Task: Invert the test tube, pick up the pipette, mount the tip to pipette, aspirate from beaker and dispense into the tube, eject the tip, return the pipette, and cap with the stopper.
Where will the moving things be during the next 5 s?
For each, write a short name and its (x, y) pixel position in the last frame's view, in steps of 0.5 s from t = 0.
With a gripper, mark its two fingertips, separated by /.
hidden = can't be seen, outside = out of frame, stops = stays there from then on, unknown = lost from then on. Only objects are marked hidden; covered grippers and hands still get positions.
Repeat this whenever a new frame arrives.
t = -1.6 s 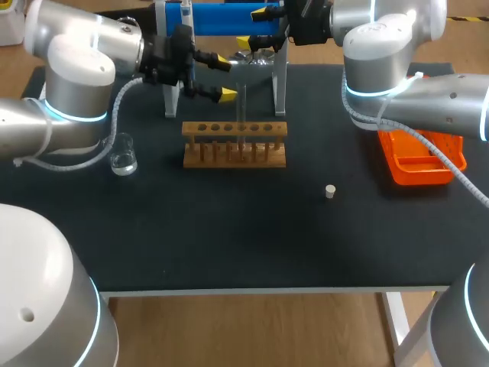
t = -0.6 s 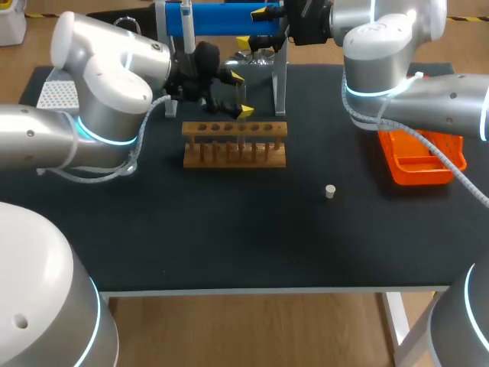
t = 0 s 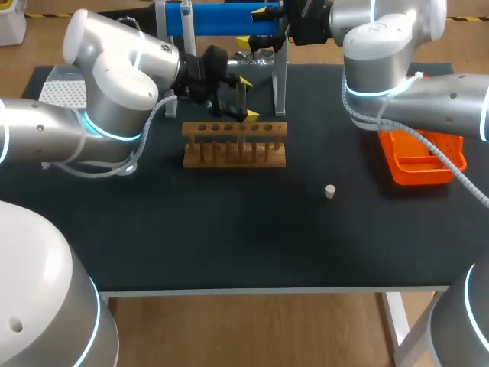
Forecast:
robot's right gripper: (236, 40)/(249, 18) (236, 40)/(249, 18) (236, 40)/(249, 18) (236, 40)/(249, 18) (236, 40)/(249, 18) (261, 56)/(275, 33) (305, 102)/(320, 78) (338, 157)/(353, 133) (335, 186)/(352, 162) (323, 195)/(341, 172) (317, 198)/(336, 176)

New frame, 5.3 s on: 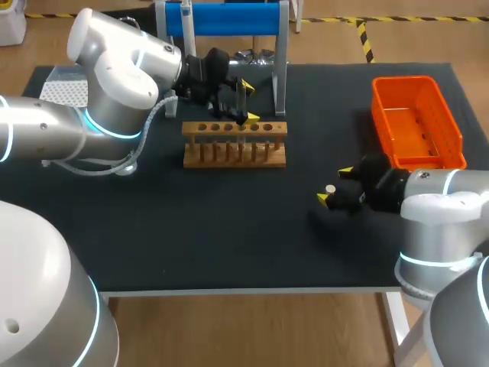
small white stopper: (330, 191) (330, 191) (330, 191) (330, 191) (330, 191) (330, 191) (330, 191) (327, 181) (321, 156) (314, 131) (298, 90)
robot's right gripper: (317, 197)/(336, 176) (319, 196)/(333, 180) (319, 195)/(331, 182) (321, 194)/(330, 184) (321, 193)/(330, 184) (322, 193)/(329, 185) (323, 192)/(329, 186) (323, 192)/(327, 188) (317, 174)/(320, 169) (308, 134)/(311, 129) (293, 95)/(294, 89)

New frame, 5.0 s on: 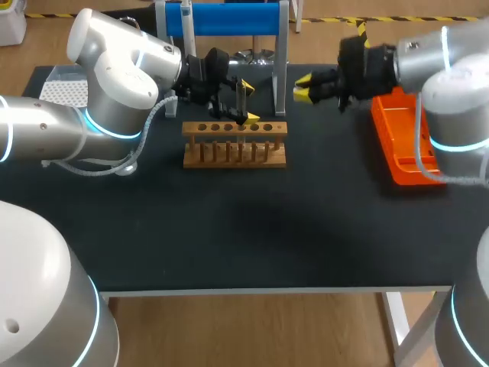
small white stopper: (298, 90) (282, 80) (266, 75) (254, 74) (247, 74) (244, 77) (242, 79) (241, 79) (241, 79) stops
robot's right gripper: (293, 95)/(294, 89) (278, 85)/(277, 79) (262, 79)/(261, 74) (249, 78)/(248, 73) (241, 77)/(240, 72) (239, 80)/(238, 75) (238, 83)/(236, 78) (237, 80)/(235, 76) (236, 82)/(235, 77) (236, 85)/(235, 80) (236, 89)/(235, 84)

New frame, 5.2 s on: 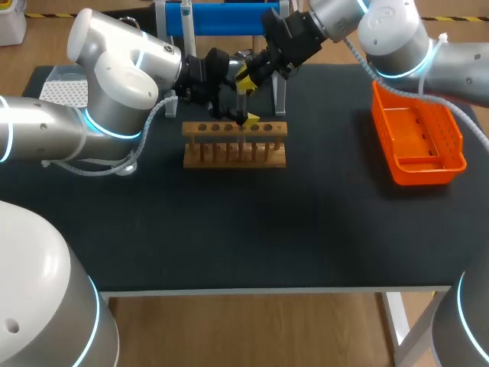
robot's right gripper: (237, 87)/(235, 82) (243, 87)/(239, 64) (248, 81)/(245, 61) (244, 72)/(244, 71) (240, 74)/(240, 74) (235, 76)/(235, 76) (233, 79)/(233, 79) (234, 79)/(234, 79) (241, 71)/(240, 64) (272, 83)/(271, 58) (291, 98)/(291, 72)

